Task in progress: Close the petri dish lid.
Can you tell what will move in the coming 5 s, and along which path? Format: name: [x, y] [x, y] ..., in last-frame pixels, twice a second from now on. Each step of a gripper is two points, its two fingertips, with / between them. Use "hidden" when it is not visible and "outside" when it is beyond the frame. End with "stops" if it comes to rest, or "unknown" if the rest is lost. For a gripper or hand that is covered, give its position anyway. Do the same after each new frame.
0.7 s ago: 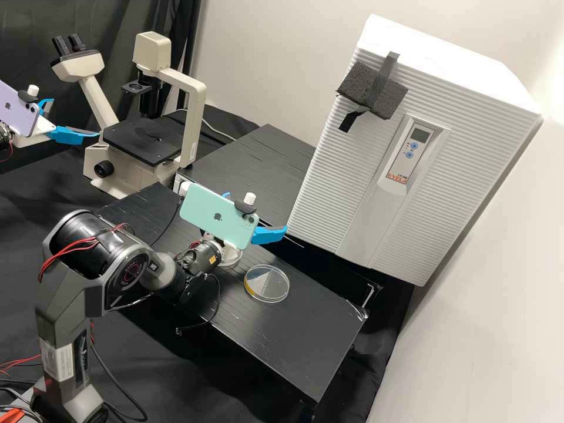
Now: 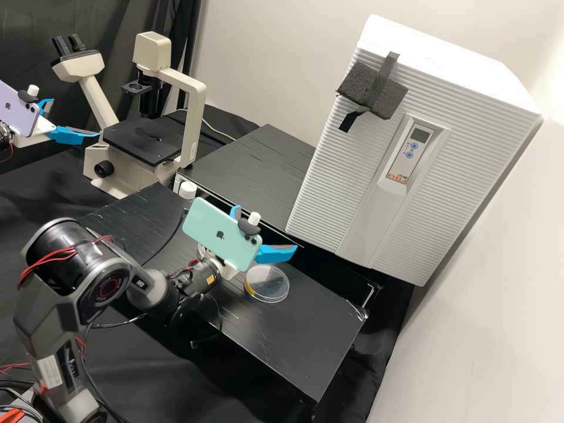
clear petri dish lid: [266, 283] [266, 283] [266, 283] [266, 283] [266, 283] [266, 283] [266, 283] [266, 283] [266, 283] [266, 283] [262, 267]
robot's right gripper: [294, 251]/[242, 212] [303, 295]/[255, 245] [298, 310]/[251, 258] [292, 313]/[244, 262] [291, 317]/[243, 267] [282, 305]/[230, 259] [280, 307]/[229, 262] [276, 298]/[239, 266] [279, 298]/[243, 266] stops

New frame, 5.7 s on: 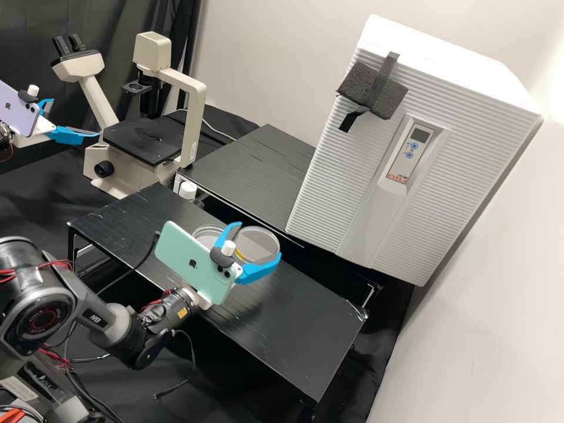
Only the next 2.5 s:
clear petri dish lid: [256, 244] [225, 222] [210, 220] [213, 229] [215, 237] [217, 240]
robot's right gripper: [274, 261]/[234, 229] [241, 227]/[197, 204] [229, 226]/[185, 208] [233, 234]/[190, 215] [238, 243]/[196, 225] [245, 250]/[187, 224]

